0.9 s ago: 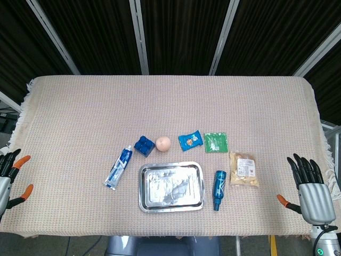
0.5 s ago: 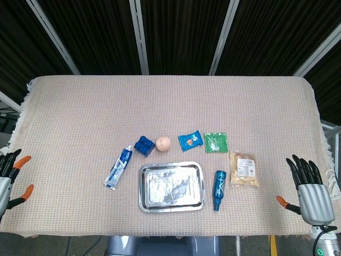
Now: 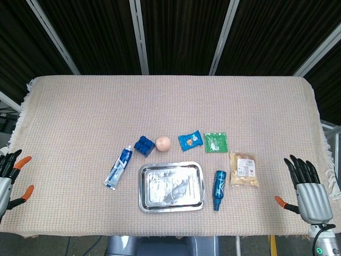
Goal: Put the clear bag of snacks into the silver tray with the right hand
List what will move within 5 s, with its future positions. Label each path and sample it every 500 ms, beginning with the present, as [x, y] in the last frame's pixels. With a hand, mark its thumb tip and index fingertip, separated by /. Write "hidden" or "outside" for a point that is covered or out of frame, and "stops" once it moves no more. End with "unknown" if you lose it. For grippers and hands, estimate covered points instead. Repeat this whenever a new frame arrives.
clear bag of snacks: [244, 169] [244, 169] [244, 169] [244, 169] [244, 169] [245, 171] [238, 173] [204, 181] [179, 189] [177, 188] [176, 188]
right robot hand: [275, 197]/[285, 159] [257, 192]/[257, 154] [239, 187]/[233, 152] [237, 186]/[228, 152] [239, 186]/[232, 157] [239, 183]/[235, 162] [231, 182]/[228, 167] [200, 192]/[192, 176] [181, 198]/[167, 181] [188, 190]/[168, 163] [215, 176]/[200, 142]

